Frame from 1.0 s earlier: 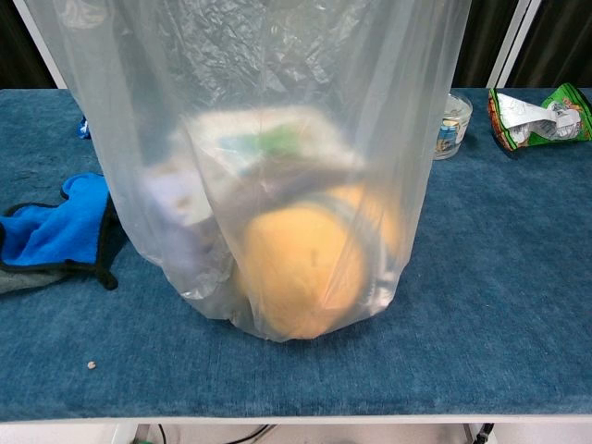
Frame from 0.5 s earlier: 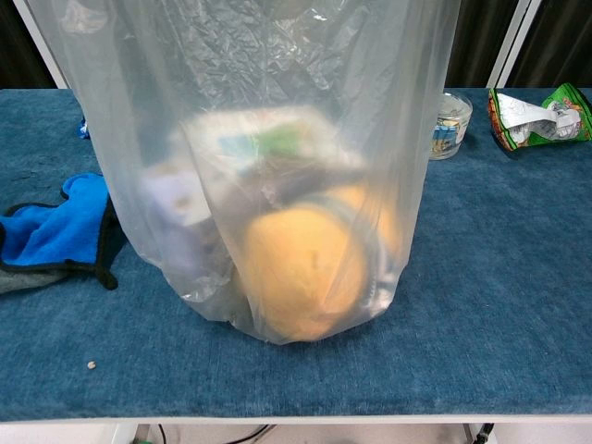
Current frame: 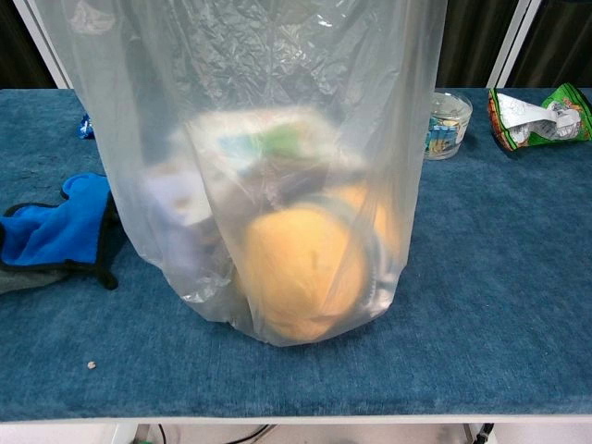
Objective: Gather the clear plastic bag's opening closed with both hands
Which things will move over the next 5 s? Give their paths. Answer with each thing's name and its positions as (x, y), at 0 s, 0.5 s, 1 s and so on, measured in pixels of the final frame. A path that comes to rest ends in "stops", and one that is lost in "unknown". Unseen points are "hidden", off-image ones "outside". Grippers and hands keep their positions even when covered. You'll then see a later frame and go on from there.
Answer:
clear plastic bag filled with items: (252, 155) (249, 157) (248, 156) (251, 157) (255, 157) (250, 156) (240, 160) (236, 166) (233, 169) (233, 168) (246, 164)

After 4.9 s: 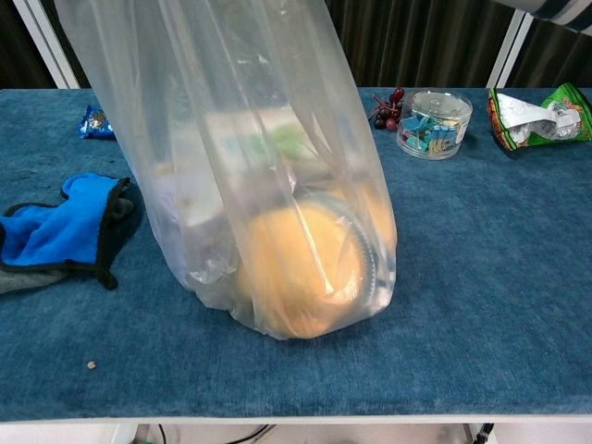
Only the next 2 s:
clear plastic bag filled with items: (244, 165) (252, 163) (260, 158) (274, 162) (280, 157)

